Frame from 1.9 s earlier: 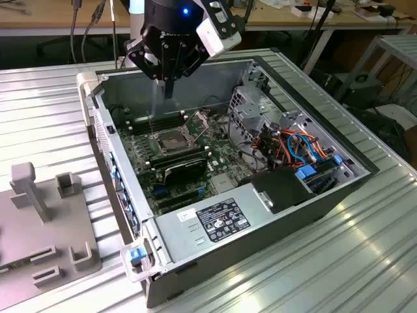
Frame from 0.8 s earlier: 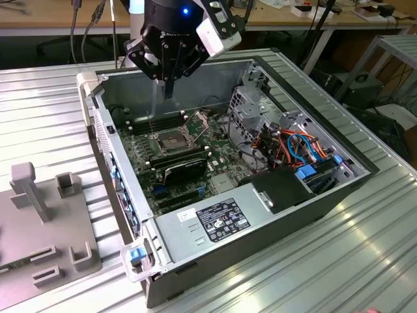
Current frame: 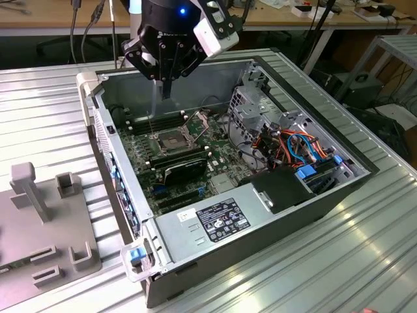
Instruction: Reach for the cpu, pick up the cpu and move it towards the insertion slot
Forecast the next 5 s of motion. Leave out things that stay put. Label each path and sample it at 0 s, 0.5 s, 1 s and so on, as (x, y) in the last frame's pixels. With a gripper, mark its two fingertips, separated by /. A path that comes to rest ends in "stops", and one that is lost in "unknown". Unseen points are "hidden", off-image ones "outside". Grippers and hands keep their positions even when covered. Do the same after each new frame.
gripper: (166, 100)/(165, 100) (165, 100)/(164, 100) (163, 101)/(163, 101) (162, 101)/(162, 101) (161, 101)/(161, 101) (160, 101)/(159, 101) (159, 102)/(158, 102) (158, 102)/(157, 102) (156, 102)/(156, 102) stops

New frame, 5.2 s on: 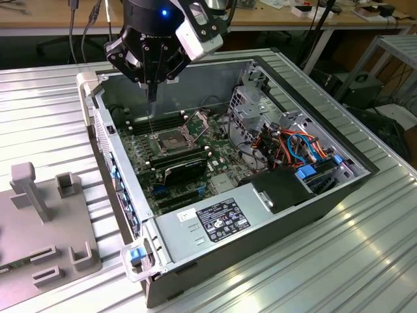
gripper: (152, 103)/(152, 103) (151, 103)/(151, 103) (150, 104)/(150, 104) (149, 104)/(149, 104) (148, 104)/(148, 104) (147, 104)/(146, 104) (145, 105)/(145, 105) (142, 105)/(142, 105) (141, 105)/(140, 105) stops

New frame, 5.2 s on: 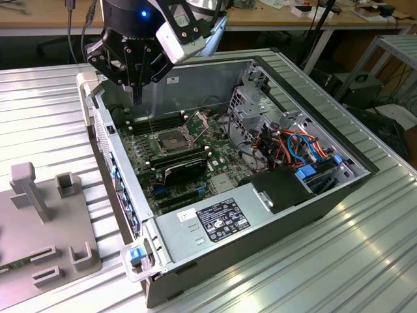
gripper: (138, 106)/(137, 106) (137, 106)/(136, 106) (136, 106)/(135, 106) (134, 107)/(134, 107) (132, 107)/(131, 107) (130, 107)/(130, 107) (129, 108)/(129, 108) (127, 108)/(127, 108) (125, 109)/(124, 109) (123, 109)/(122, 109) (121, 109)/(120, 109)

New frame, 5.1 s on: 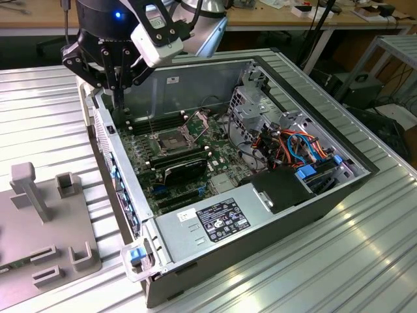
gripper: (121, 109)/(120, 109) (119, 110)/(119, 110) (118, 110)/(117, 110) (116, 110)/(116, 110) (114, 111)/(114, 111) (112, 111)/(112, 111) (111, 111)/(110, 111) (109, 112)/(109, 112) (107, 112)/(107, 112) stops

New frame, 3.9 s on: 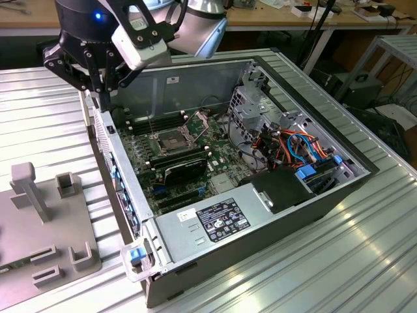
gripper: (108, 112)/(107, 112) (106, 112)/(106, 112) (105, 112)/(105, 112) (104, 113)/(103, 113) (102, 113)/(101, 113) (98, 114)/(97, 114) (96, 114)/(96, 114) (94, 115)/(93, 115) (92, 115)/(91, 115) (90, 115)/(90, 115) (88, 116)/(88, 116)

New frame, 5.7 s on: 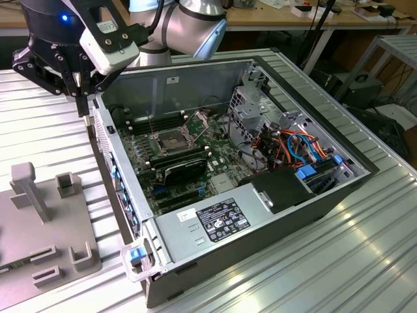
gripper: (86, 116)/(86, 116) (85, 116)/(85, 116) (83, 117)/(82, 117) (79, 118)/(78, 118) (72, 119)/(71, 119) (67, 120)/(66, 120) (62, 121)/(61, 121) (53, 123)/(52, 123) (43, 125)/(43, 125) (40, 128)/(39, 128) (26, 133)/(26, 133)

